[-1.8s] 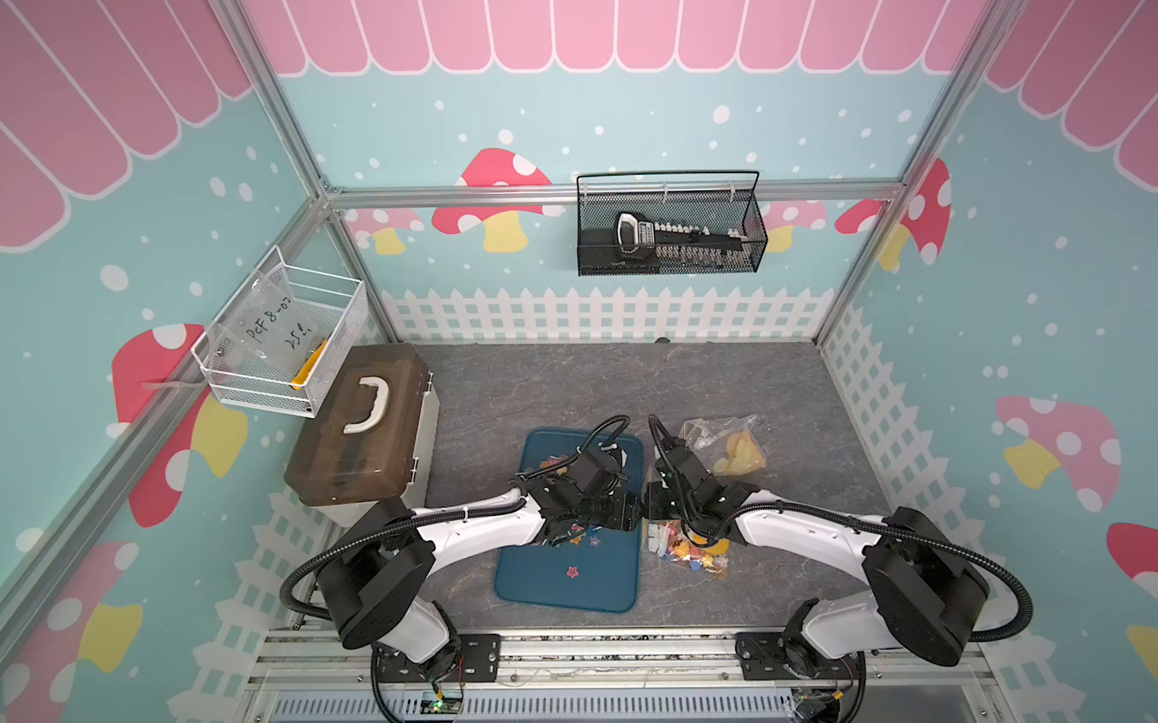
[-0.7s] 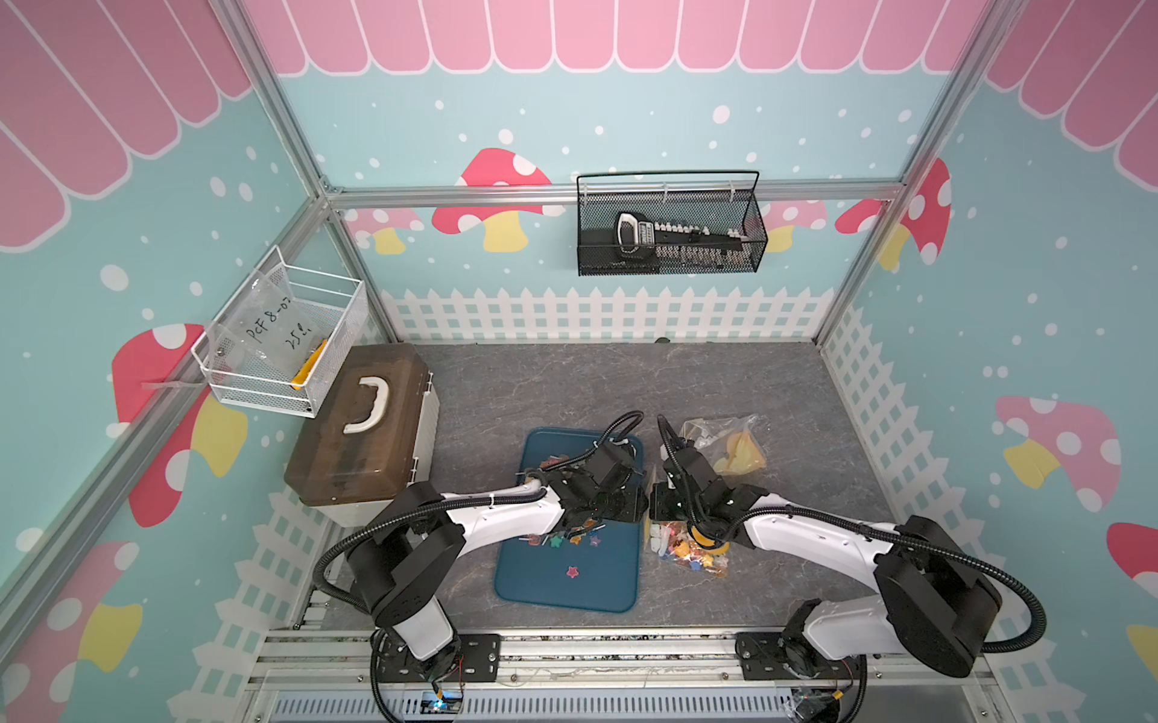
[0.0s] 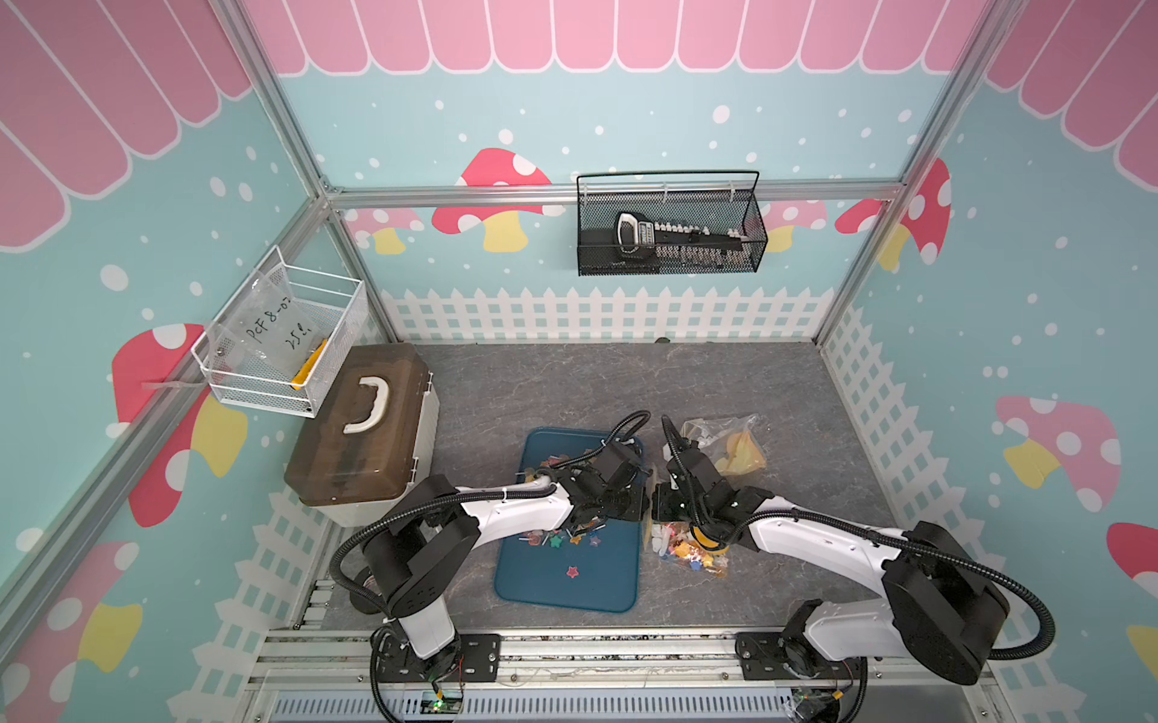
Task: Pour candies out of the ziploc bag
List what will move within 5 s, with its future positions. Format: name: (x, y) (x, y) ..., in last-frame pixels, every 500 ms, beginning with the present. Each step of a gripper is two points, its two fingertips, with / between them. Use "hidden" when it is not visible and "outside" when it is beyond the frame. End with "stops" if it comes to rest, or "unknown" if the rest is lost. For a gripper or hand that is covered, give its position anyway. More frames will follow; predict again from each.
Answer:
robot's left gripper: (622, 506)/(648, 510) (631, 501)/(648, 504) (641, 503)/(648, 504) (646, 502)/(647, 502) (642, 495)/(656, 497) (647, 488)/(664, 489) (647, 493)/(662, 495) (649, 496)/(660, 497) stops

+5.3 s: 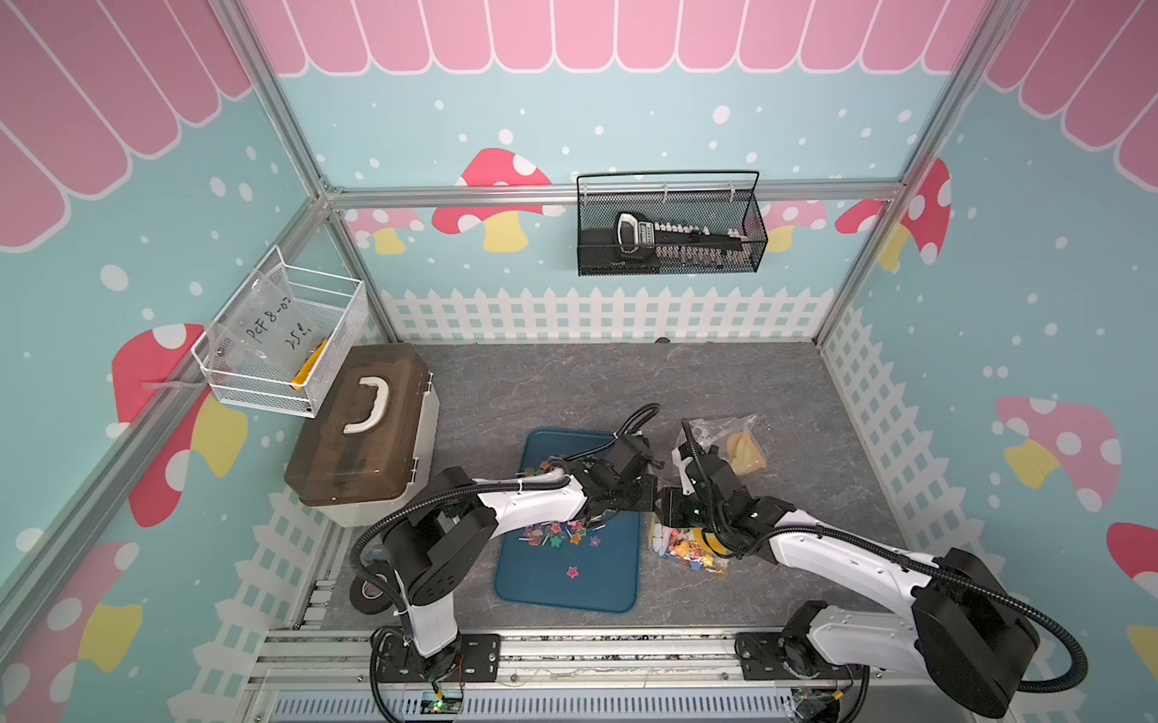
clear ziploc bag with yellow print: (691, 526) (691, 526) (691, 526) (692, 526) (693, 526) (691, 524) (684, 507) (677, 499) stops
batch of colorful lollipop candies: (695, 540) (695, 540) (695, 540) (695, 540) (695, 538) (693, 535) (683, 517) (675, 507) stops
robot's right gripper: (650, 502)/(666, 502) (651, 506)/(661, 506) (648, 508)/(659, 508) (655, 505)/(656, 505) (668, 503)/(668, 503) (688, 506)/(688, 506) (685, 487)/(686, 487) (695, 478)/(696, 478) (706, 473)/(707, 473) (716, 463)/(716, 463) (717, 460)/(718, 461)

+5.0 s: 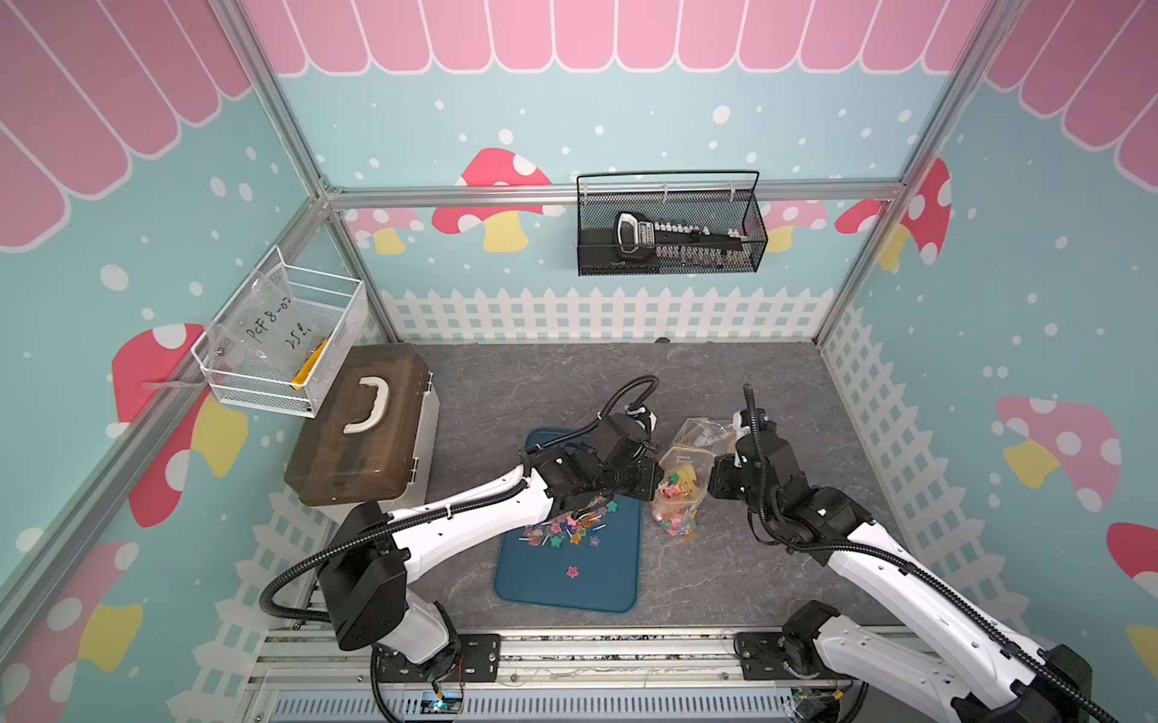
robot's left gripper: (654, 472)/(663, 475) (638, 453)/(669, 473) (654, 458)/(670, 503) (685, 501)/(691, 546) (688, 489)/(697, 524) (692, 497)/(697, 520) (693, 506)/(693, 508) (696, 496)/(696, 497) (683, 465)/(684, 466) (680, 454)/(680, 455) (686, 441)/(687, 441)
robot's right gripper: (716, 460)/(717, 460) (711, 461)/(711, 461) (707, 462)/(707, 462) (702, 462)/(703, 462) (702, 462)/(703, 462) (703, 461)/(704, 461) (705, 460)/(705, 460) (707, 454)/(727, 457) (721, 444)/(749, 452) (717, 484)/(741, 498) (711, 488)/(727, 506)

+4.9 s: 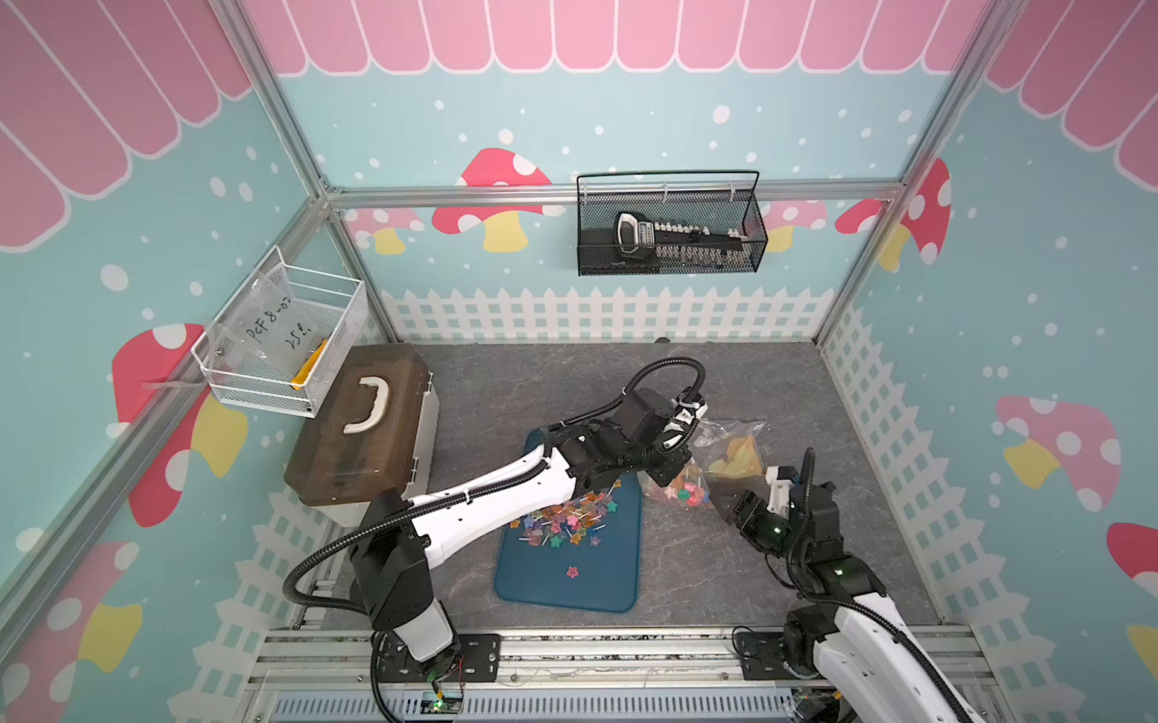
clear ziploc bag with yellow print: (675, 472) (664, 463) (662, 455) (668, 454) (675, 457) (682, 461) (685, 462) (698, 469) (707, 498) (708, 512) (707, 512)
batch of colorful lollipop candies: (678, 484) (671, 475) (668, 466) (672, 465) (679, 468) (686, 471) (689, 471) (700, 479) (710, 508) (710, 522) (709, 522)
robot's left gripper: (684, 446)/(684, 446) (681, 429)/(682, 430) (679, 425)/(680, 425) (687, 420)/(688, 420) (703, 423)/(704, 424) (709, 425)/(710, 426) (710, 428)/(711, 429) (713, 429)/(714, 430) (711, 470)/(712, 470) (700, 486)/(701, 487) (699, 484)/(700, 485)
robot's right gripper: (712, 495)/(730, 512) (707, 468)/(717, 487) (715, 456)/(720, 480) (711, 450)/(709, 477) (715, 439)/(709, 465) (714, 441)/(710, 463) (714, 447)/(713, 452) (722, 450)/(722, 454) (730, 480)/(732, 484) (731, 487)/(745, 504) (725, 480)/(744, 496)

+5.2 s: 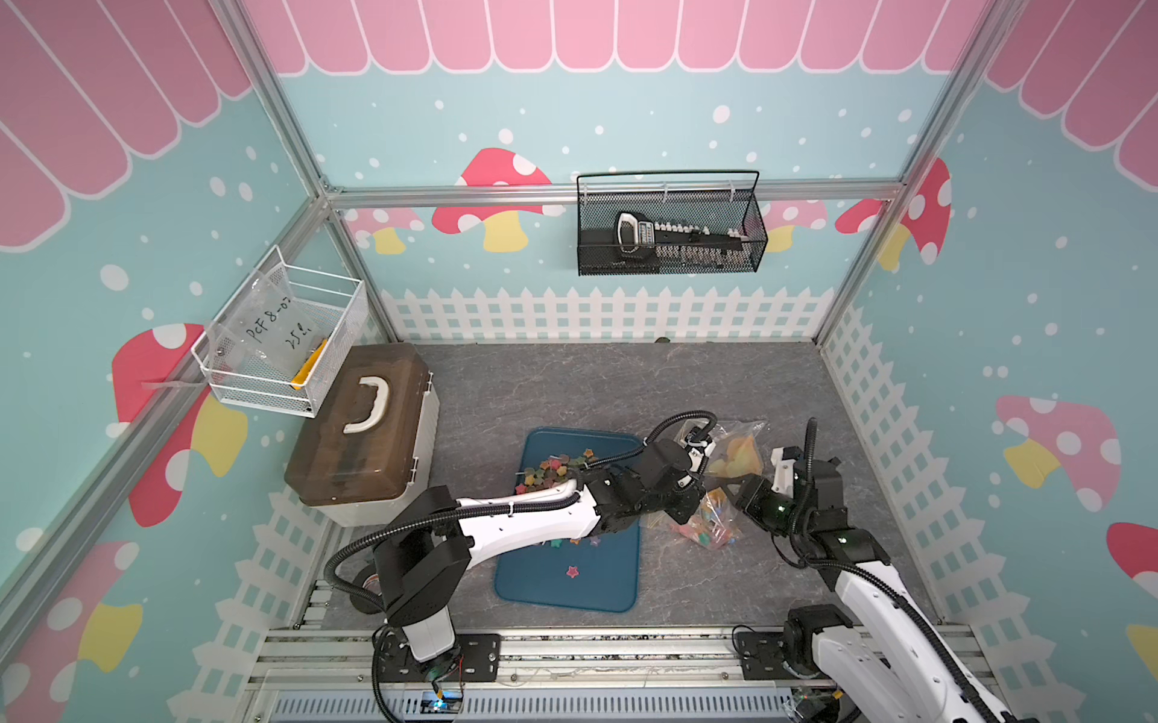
clear ziploc bag with yellow print: (707, 512) (701, 510) (707, 495) (702, 479) (688, 474) (671, 468) (663, 468) (656, 468) stops
batch of colorful lollipop candies: (709, 522) (702, 521) (709, 502) (702, 484) (686, 479) (667, 474) (659, 475) (647, 481) (624, 507) (611, 527) (604, 535)
robot's left gripper: (699, 484)/(700, 484) (698, 479)/(698, 480) (686, 473)/(687, 474) (661, 466)/(662, 467) (652, 463)/(653, 463) (635, 469)/(636, 470) (623, 477)/(624, 477) (618, 478)/(619, 479) (613, 486)/(614, 486) (610, 491)/(611, 491) (602, 489)/(603, 489)
robot's right gripper: (723, 483)/(736, 495) (729, 486)/(729, 487) (732, 470)/(732, 470) (730, 446)/(730, 446) (705, 444)/(705, 445) (680, 429)/(681, 430) (671, 424)/(671, 425) (663, 422)/(663, 423) (657, 421)/(657, 421) (648, 421)/(648, 422) (637, 416)/(637, 416)

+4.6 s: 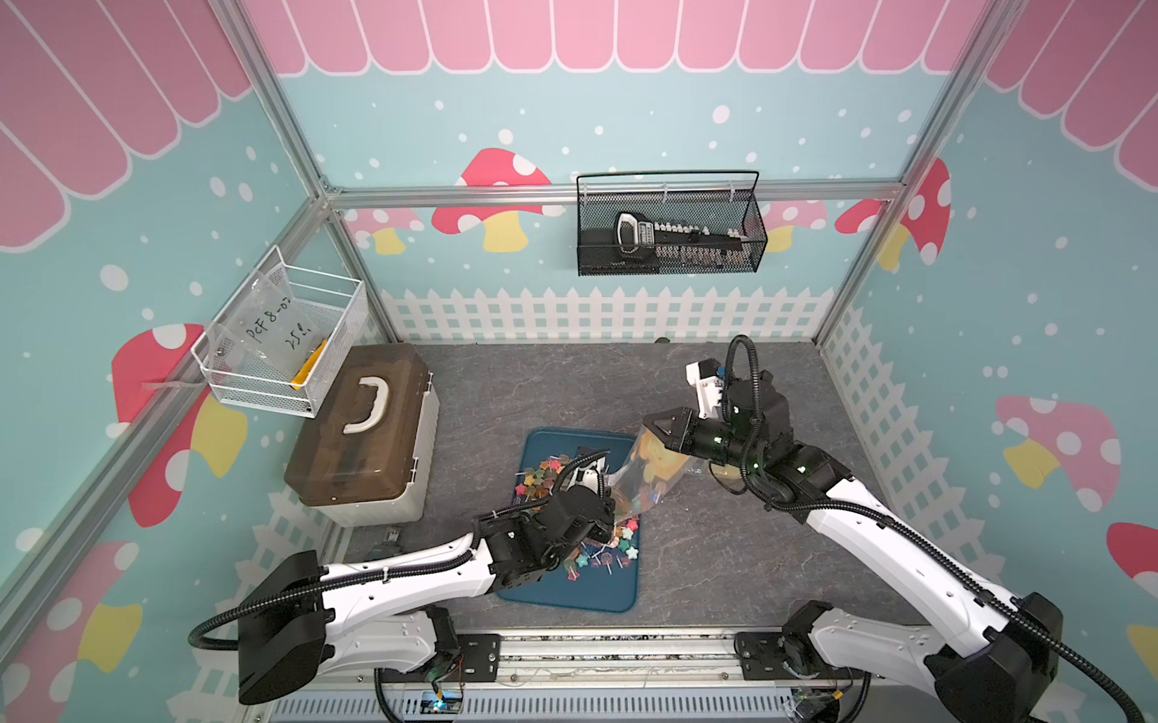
clear ziploc bag with yellow print: (648, 472) (654, 467) (660, 463) (701, 481) (730, 508) (719, 519) stops
robot's left gripper: (609, 491)/(609, 491) (600, 489)/(601, 489) (600, 486)/(601, 486) (667, 484)/(668, 484) (705, 512)/(707, 515) (661, 447)/(698, 477) (575, 383)/(625, 407) (424, 426)/(471, 413) (444, 426)/(488, 421) stops
robot's right gripper: (645, 419)/(646, 419) (636, 415)/(637, 415) (642, 411)/(643, 411) (721, 417)/(722, 417) (774, 471)/(774, 471) (770, 471)/(789, 480) (769, 430)/(794, 440) (756, 431)/(796, 433) (759, 438)/(795, 439) (745, 440)/(790, 440) (745, 440)/(790, 439)

